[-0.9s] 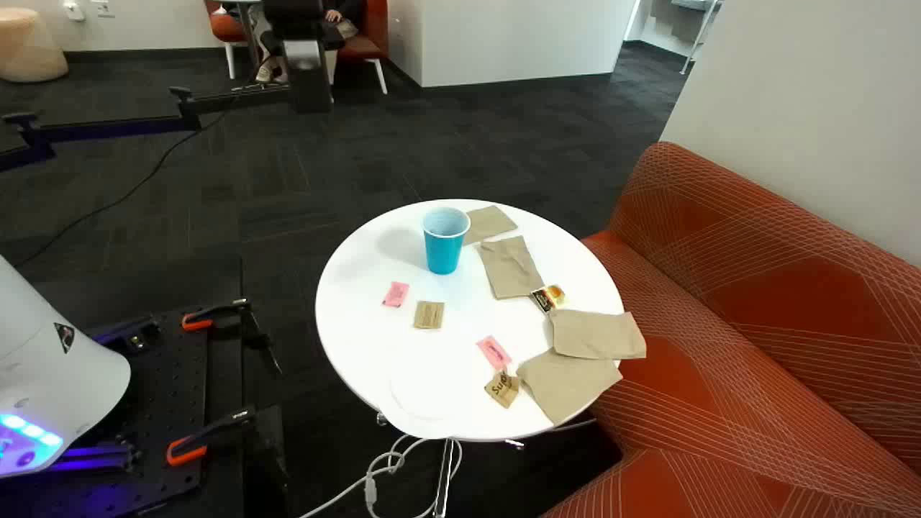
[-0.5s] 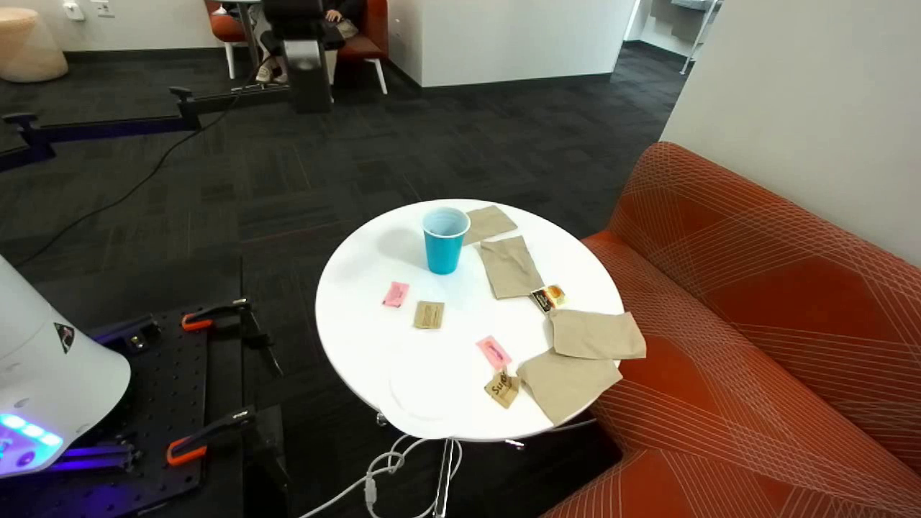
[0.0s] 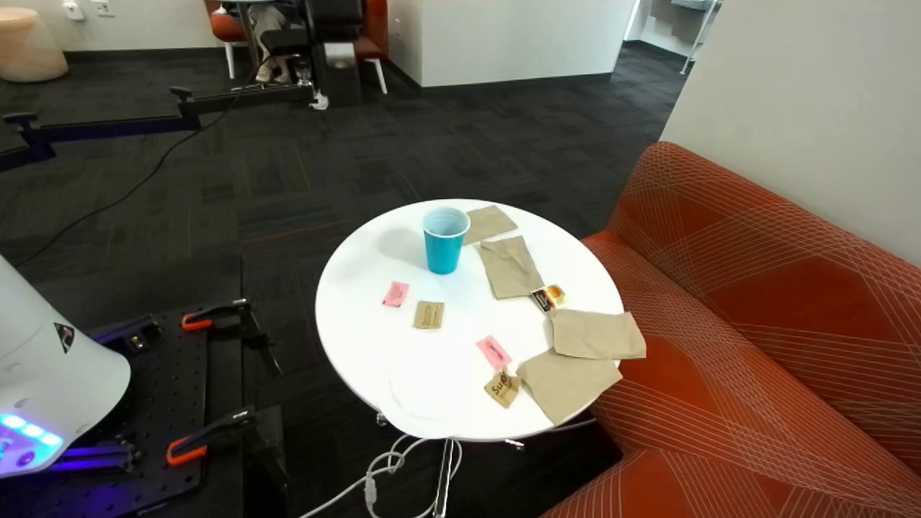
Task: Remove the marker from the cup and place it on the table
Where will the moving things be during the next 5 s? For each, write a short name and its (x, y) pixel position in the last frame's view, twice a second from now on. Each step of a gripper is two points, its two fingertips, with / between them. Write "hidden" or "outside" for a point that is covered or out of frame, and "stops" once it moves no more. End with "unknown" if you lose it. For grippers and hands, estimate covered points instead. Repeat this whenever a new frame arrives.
gripper: (351, 106)/(337, 94) (410, 106)/(372, 97) (435, 140)/(393, 125) (438, 173)/(399, 156) (445, 194)/(408, 176) (454, 209)/(424, 192) (448, 215)/(429, 203) (447, 223)/(431, 213) (444, 232)/(429, 221) (443, 240)/(429, 229) (441, 238)/(438, 235)

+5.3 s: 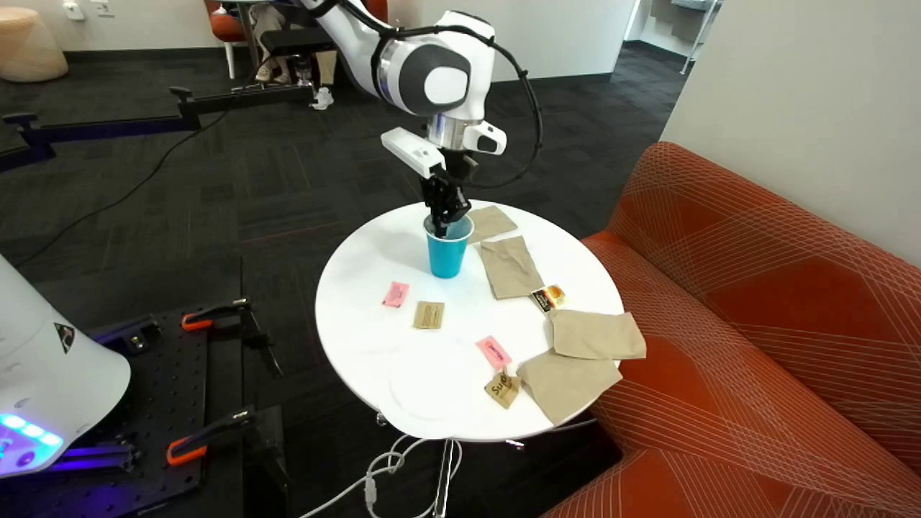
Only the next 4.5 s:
black and gray marker: hidden hidden hidden (450, 170) (478, 209) (507, 247) (518, 285) (507, 306) (502, 325) (500, 334)
gripper: (442, 234)/(438, 231) (436, 208)/(432, 205) (438, 172)/(434, 170) (448, 145)/(444, 142) (481, 165)/(479, 162) (514, 227)/(513, 223) (513, 280)/(512, 275) (500, 298)/(500, 294) (500, 308)/(500, 302) (509, 305)/(509, 282)

